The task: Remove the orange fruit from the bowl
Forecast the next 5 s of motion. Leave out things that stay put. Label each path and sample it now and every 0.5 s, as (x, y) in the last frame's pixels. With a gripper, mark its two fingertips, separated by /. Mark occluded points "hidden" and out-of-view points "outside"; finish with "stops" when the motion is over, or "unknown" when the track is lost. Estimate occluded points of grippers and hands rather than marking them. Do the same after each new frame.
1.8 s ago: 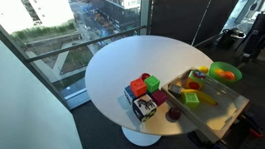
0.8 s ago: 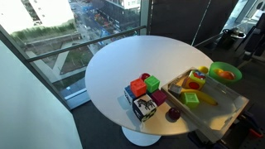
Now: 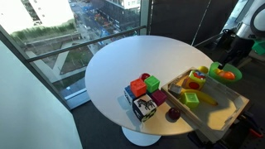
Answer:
orange fruit: (227, 77) (227, 77) (227, 77) (228, 77) (228, 76) (229, 74) (227, 70) (218, 65) (207, 57) (195, 54) (187, 57)
gripper: (234, 65)/(220, 69) (233, 68)/(219, 72) (234, 71)/(219, 75) (234, 72)/(219, 76) (232, 74)/(220, 77) (234, 72)/(222, 75) (233, 67)/(220, 70) (224, 63)/(212, 65) (214, 55)/(201, 56) (201, 52)/(189, 53) (191, 53)/(180, 55)

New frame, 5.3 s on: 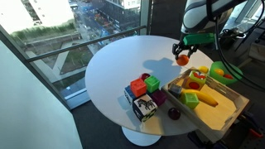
orange fruit: (183, 60) (179, 63) (177, 63) (174, 62) (171, 59) (170, 54) (174, 51) (176, 51) (173, 53) stops
gripper: (188, 58)/(177, 59) (184, 61)/(174, 62) (185, 62)/(174, 64) (186, 61)/(173, 63) (188, 62)/(175, 64) (194, 59)/(180, 62) (207, 57)/(191, 62) (221, 54)/(203, 60) (227, 51)/(209, 58) (233, 44)/(217, 50) (234, 40)/(219, 46)

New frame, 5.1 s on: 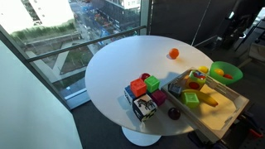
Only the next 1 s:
gripper: (235, 40)/(219, 46) (243, 37)/(227, 43) (256, 37)/(239, 44)

